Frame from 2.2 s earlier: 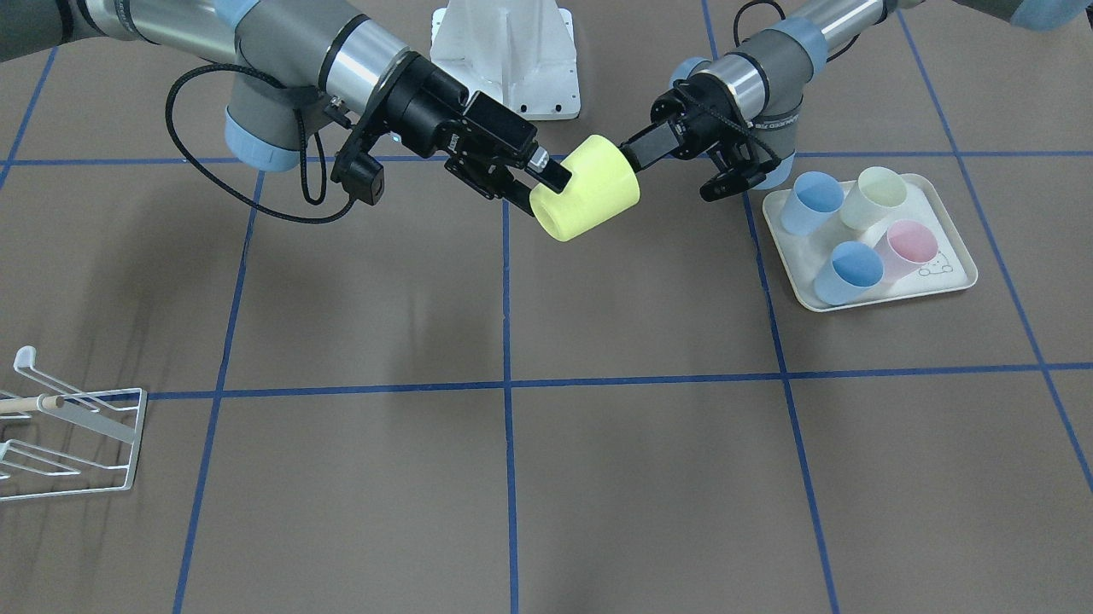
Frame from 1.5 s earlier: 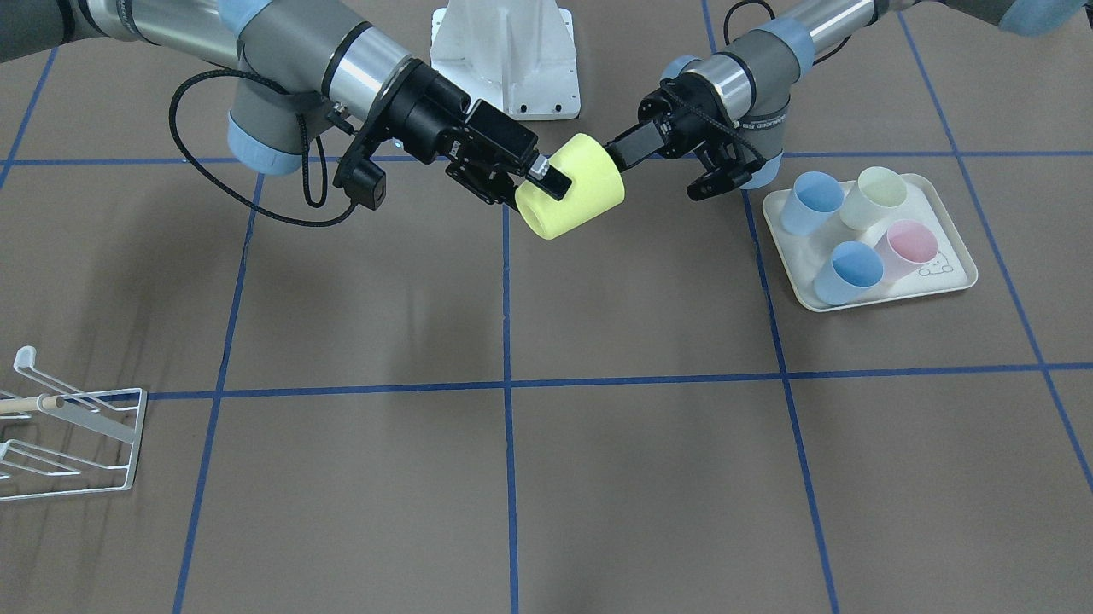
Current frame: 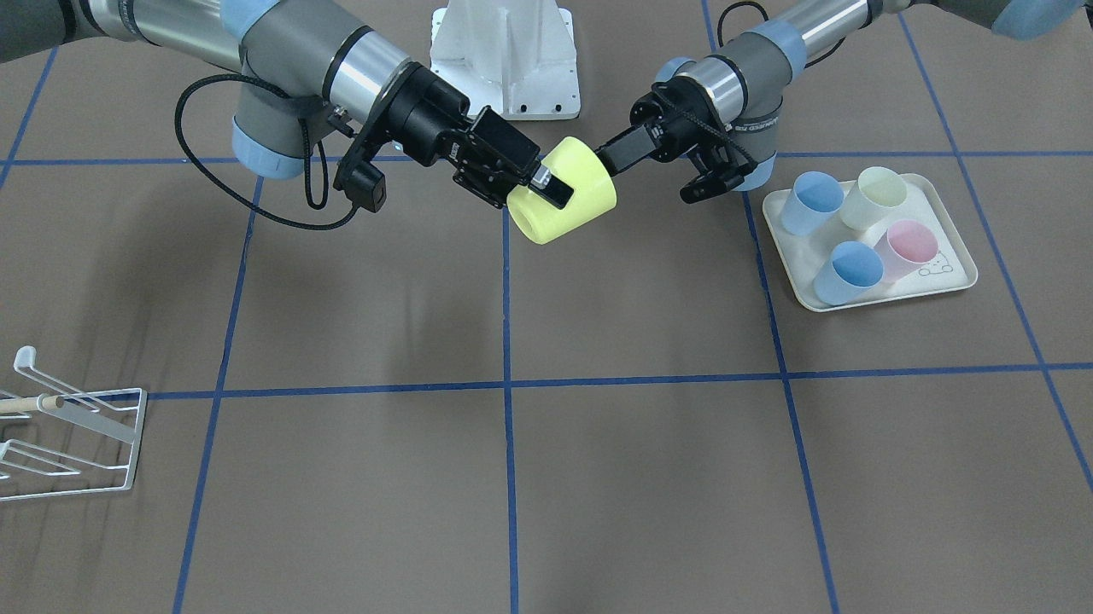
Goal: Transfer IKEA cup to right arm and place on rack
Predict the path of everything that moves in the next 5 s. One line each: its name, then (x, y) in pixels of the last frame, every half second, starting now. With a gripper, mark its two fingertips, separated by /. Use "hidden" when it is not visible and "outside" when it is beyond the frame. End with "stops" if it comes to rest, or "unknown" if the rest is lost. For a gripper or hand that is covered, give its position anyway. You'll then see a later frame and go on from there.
yellow cup: (562, 189) (551, 201) (493, 248) (395, 323) (291, 383) (224, 421) hidden hidden hidden hidden hidden
robot's left gripper: (556, 193)/(557, 192) (559, 199)/(574, 183) (570, 204)/(591, 177) (597, 223)/(605, 183) (630, 246)/(616, 204) (649, 239)/(608, 209) (657, 233)/(608, 208) stops
robot's right gripper: (567, 201)/(549, 217) (560, 207)/(544, 224) (533, 235)/(515, 259) (407, 322)/(378, 348) (268, 408)/(218, 421) (97, 465)/(35, 460) outside outside outside outside outside

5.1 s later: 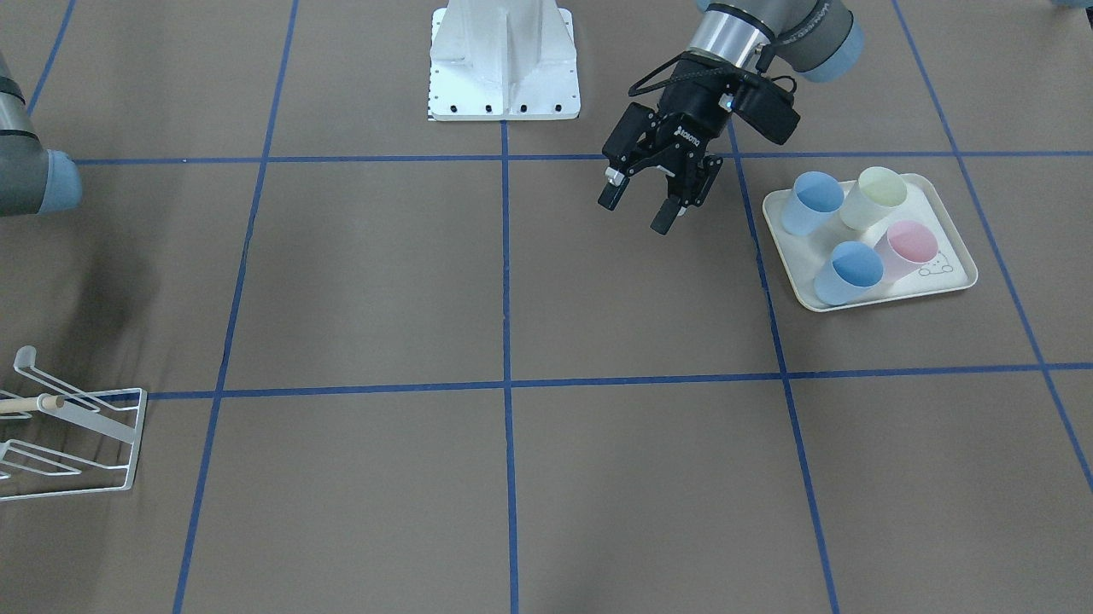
robot's left gripper: (655, 232)/(606, 209) (653, 231)/(604, 207) (651, 231)/(603, 207) (652, 231)/(603, 207) (656, 229)/(607, 205) (727, 243)/(680, 228) (882, 237)/(832, 231) (967, 232)/(909, 229) (991, 249)/(934, 244) (998, 260)/(943, 257) (995, 257)/(941, 255)
robot's right gripper: outside outside outside outside outside outside (113, 331)/(41, 351) (234, 292)/(182, 316) (262, 281)/(214, 305) (272, 276)/(225, 303) (273, 278)/(226, 305)

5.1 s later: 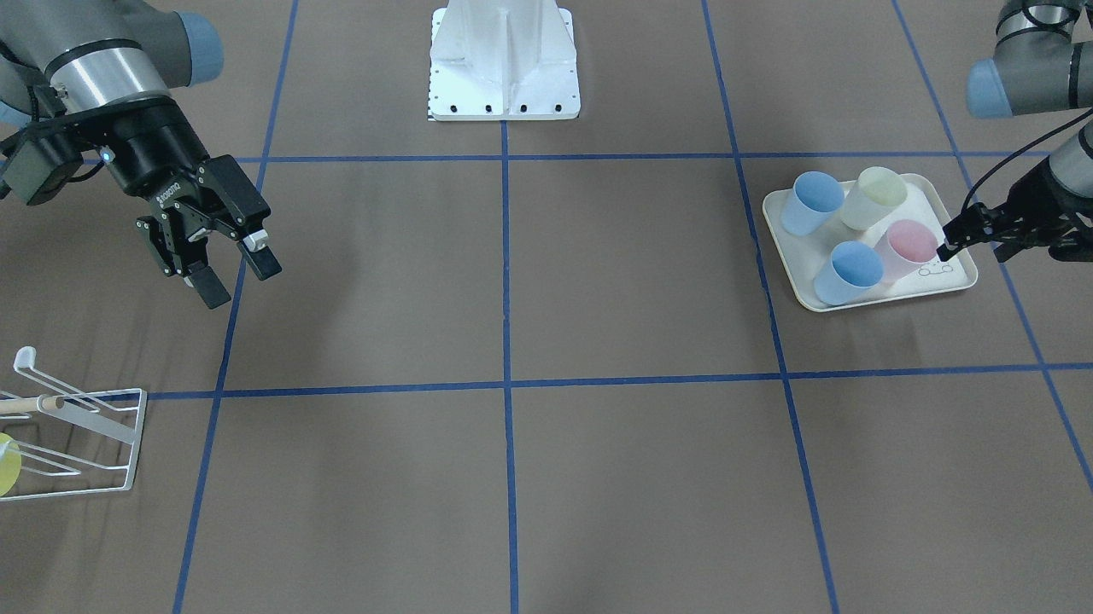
pink cup: (905, 252) (905, 252) (905, 252) (930, 267) (967, 290) (1004, 312) (907, 343) (808, 317) (712, 284) (617, 251) (599, 240)
robot's left gripper: (993, 256)/(939, 254) (973, 252)/(921, 249) (954, 253)/(915, 250) (932, 249)/(931, 249) (1015, 237)/(1013, 237) (1050, 281)/(1049, 282) (944, 323)/(943, 324) (767, 324)/(766, 324) (684, 300)/(683, 300) (620, 245)/(620, 245) (606, 228)/(607, 227)
robot's right gripper: (274, 279)/(226, 305) (274, 280)/(226, 306) (273, 281)/(225, 307) (274, 285)/(226, 310) (278, 283)/(230, 309) (284, 286)/(237, 310) (299, 288)/(258, 309) (370, 238)/(340, 266) (467, 194)/(440, 222) (503, 185)/(477, 214) (507, 184)/(485, 215)

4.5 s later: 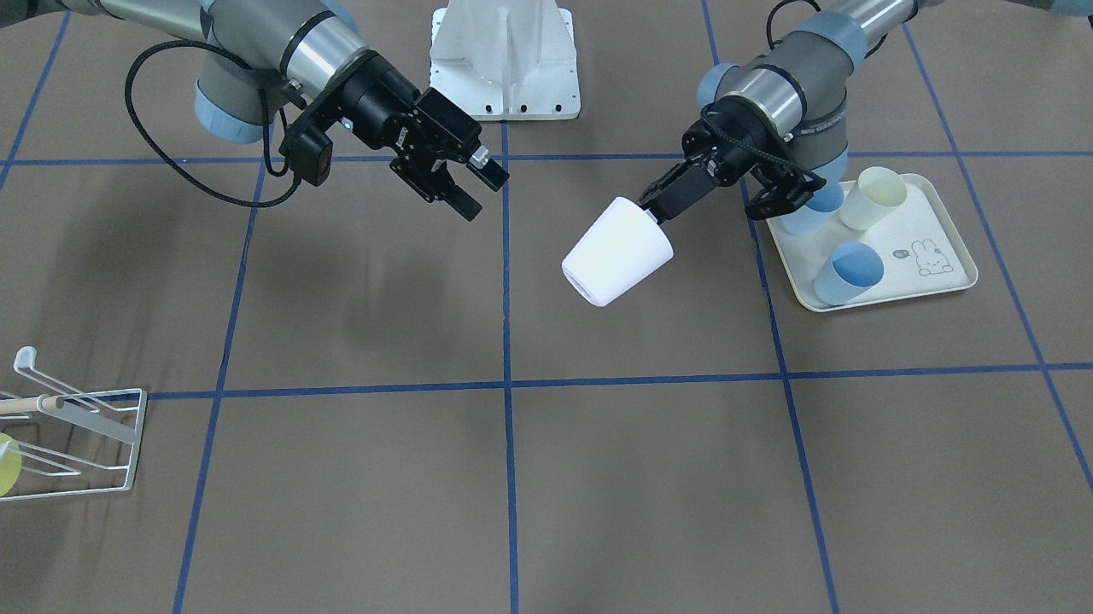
pink cup: (617, 251) (599, 240) (581, 230) (562, 219) (542, 208) (523, 197) (517, 191) (509, 198) (497, 213) (450, 245) (314, 320)
robot's left gripper: (619, 245)/(620, 245) (606, 228)/(607, 227) (583, 222)/(584, 221) (564, 213)/(565, 213) (548, 205)/(549, 205) (525, 190)/(526, 189) (518, 184)/(519, 184) (515, 181)/(518, 180) (513, 174)/(540, 165) (527, 185)/(555, 171) (576, 220)/(594, 198)
robot's right gripper: (503, 185)/(477, 214) (507, 184)/(485, 215) (506, 190)/(484, 220) (515, 195)/(492, 224) (529, 202)/(505, 230) (531, 205)/(506, 233) (531, 206)/(506, 233) (529, 222)/(511, 242) (511, 244)/(498, 263) (459, 288)/(447, 307) (343, 359)/(318, 376)

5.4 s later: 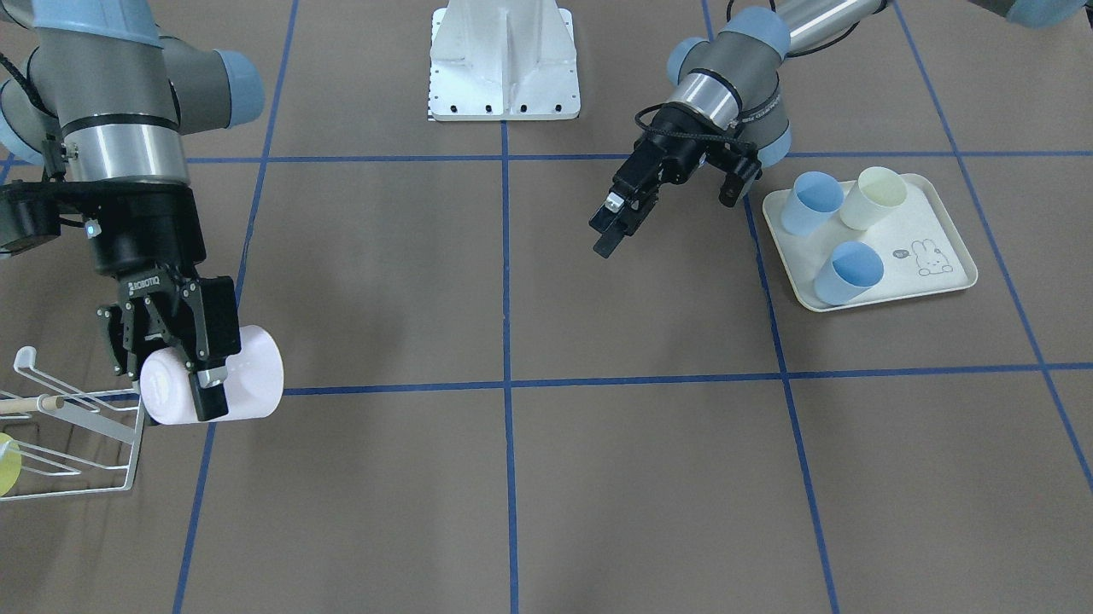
pink cup: (212, 377) (132, 420) (52, 464) hidden hidden hidden (3, 483) (7, 480) (13, 477) (19, 473) (26, 470)
robot's left gripper: (597, 251)/(595, 227) (651, 268)/(618, 249) (747, 240)/(697, 235) (797, 230)/(744, 227) stops
robot's right gripper: (223, 412)/(178, 418) (91, 473)/(27, 460) (8, 510)/outside outside outside outside outside outside outside outside (9, 503)/outside

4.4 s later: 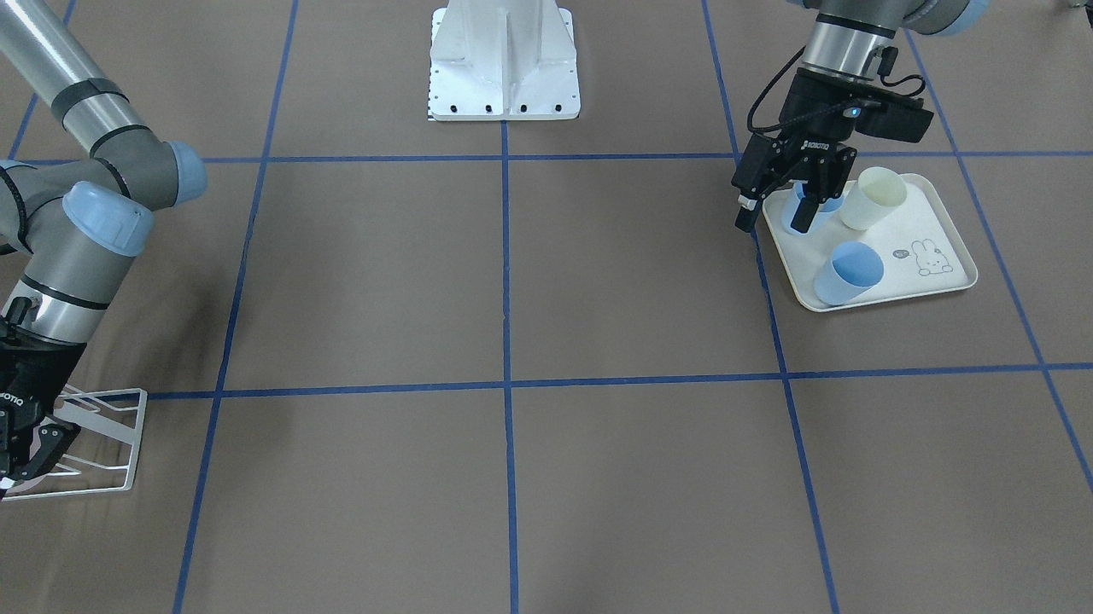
cream cup: (873, 198) (873, 198) (873, 198) (873, 198) (873, 198) (873, 198) (873, 198) (873, 198) (873, 198) (873, 198) (897, 200)
robot's left gripper: (796, 232)/(744, 230) (795, 231)/(743, 229) (796, 228)/(744, 225) (859, 224)/(801, 222) (945, 192)/(886, 190) (962, 189)/(908, 190) (963, 190)/(910, 193) (942, 185)/(891, 187) (925, 183)/(875, 186) (904, 188)/(882, 189) (907, 179)/(905, 179)
robot's right gripper: outside (8, 503)/outside outside (7, 471)/outside (106, 362)/(11, 356) (222, 263)/(154, 273) (289, 212)/(236, 229) (304, 209)/(252, 226) (306, 211)/(254, 228) (309, 211)/(257, 228) (329, 209)/(276, 227)

